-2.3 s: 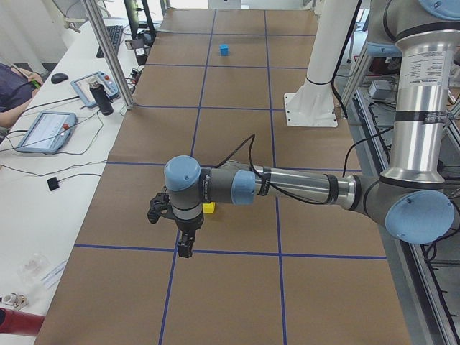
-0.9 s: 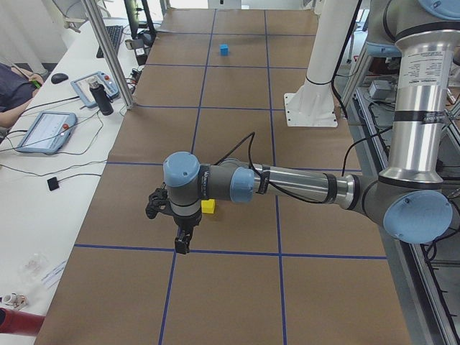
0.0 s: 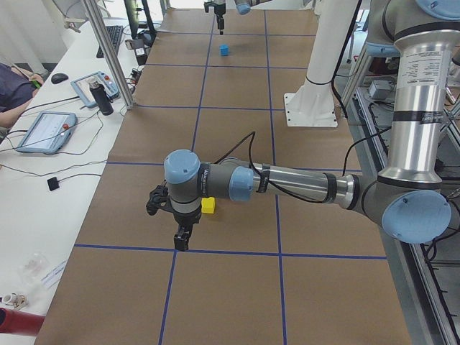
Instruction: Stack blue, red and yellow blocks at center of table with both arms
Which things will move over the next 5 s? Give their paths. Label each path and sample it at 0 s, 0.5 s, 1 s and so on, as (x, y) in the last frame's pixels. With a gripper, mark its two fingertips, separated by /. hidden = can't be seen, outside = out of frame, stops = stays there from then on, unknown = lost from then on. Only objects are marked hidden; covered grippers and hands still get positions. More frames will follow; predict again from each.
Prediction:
blue block: (224, 50) (224, 50) (224, 50) (224, 50) (219, 50) (215, 52) (213, 67) (211, 82) (213, 90) (215, 97) (218, 103)
robot's right gripper: (222, 35)/(220, 30) (221, 43)/(220, 37) (224, 49)/(222, 43) (225, 53)/(223, 46) (222, 53)/(221, 50) (211, 54)/(210, 51) (203, 70)/(203, 65) (210, 91)/(211, 86) (213, 103)/(214, 97) (216, 107)/(216, 101) (215, 108)/(217, 100)

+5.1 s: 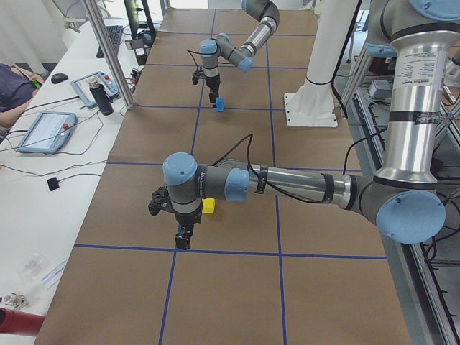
red block: hidden (229, 190) (229, 190) (229, 190) (229, 190) (229, 190) (229, 190) (229, 189) (225, 173) (217, 143) (210, 112)
robot's left gripper: (187, 247)/(198, 223) (177, 232)/(189, 210) (193, 192)/(197, 173) (216, 186)/(217, 169) (222, 193)/(223, 176) (225, 196)/(226, 180) (225, 197)/(227, 182) (224, 195)/(225, 184) (223, 189)/(224, 180) (212, 156)/(213, 148) (204, 116)/(206, 109)
robot's right gripper: (215, 108)/(217, 100) (206, 97)/(209, 89) (196, 72)/(197, 64) (193, 56)/(193, 49) (194, 55)/(194, 48) (194, 55)/(194, 48) (194, 56)/(194, 48) (195, 56)/(195, 48) (195, 55)/(195, 47) (194, 50)/(195, 43) (198, 42)/(198, 35)

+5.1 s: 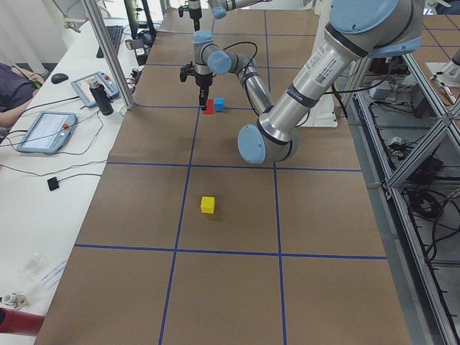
red block: (208, 106) (212, 101) (216, 97) stops
robot's left gripper: (204, 111)/(206, 105) (206, 101)/(207, 95) (212, 101)/(213, 95) (215, 98)/(217, 92) (215, 99)/(216, 93) (214, 99)/(216, 94) (214, 99)/(216, 93) (215, 100)/(216, 93) (214, 100)/(217, 90) (205, 96)/(207, 84) (199, 134)/(204, 120)

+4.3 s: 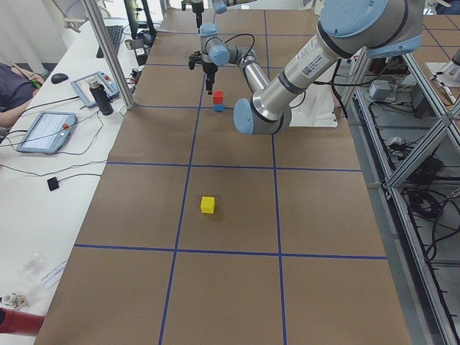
robot's left gripper: (209, 94)/(212, 84) (202, 115)/(205, 102) (196, 163)/(202, 148) (199, 194)/(205, 178) (199, 205)/(206, 189) (200, 210)/(206, 193) (201, 214)/(207, 197) stops

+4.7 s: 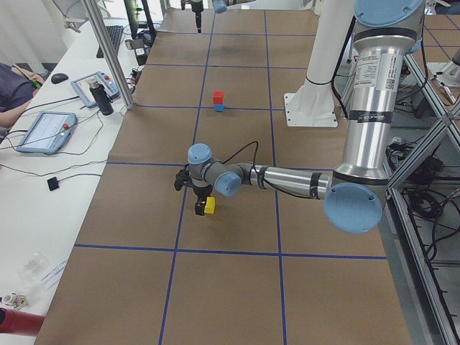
yellow block: (208, 205) (208, 205) (208, 205) (208, 205) (208, 205) (208, 205) (208, 204) (209, 203) (210, 195) (212, 159) (215, 124)
robot's left gripper: (202, 215)/(208, 198) (202, 216)/(208, 199) (203, 215)/(209, 198) (205, 215)/(210, 198) (208, 215)/(213, 197) (209, 215)/(214, 197) (206, 213)/(212, 195) (206, 214)/(211, 197) (210, 209)/(213, 199) (224, 194)/(225, 184) (216, 130)/(216, 122)

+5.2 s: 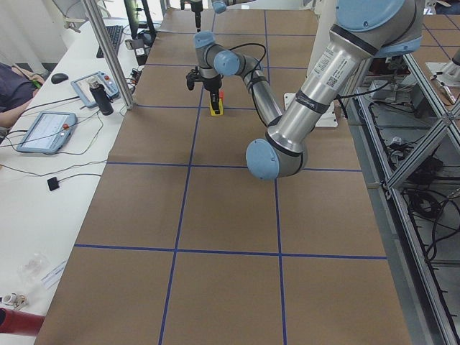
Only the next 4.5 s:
yellow block: (216, 107) (217, 92) (217, 80) (217, 84) (216, 88) stops
robot's left gripper: (219, 109)/(220, 102) (223, 89)/(223, 83) (216, 88)/(217, 82) (215, 92)/(216, 86) (217, 94)/(218, 88) (218, 94)/(219, 88) (218, 95)/(220, 85) (212, 87)/(213, 76) (210, 122)/(214, 109) (189, 214)/(199, 195)

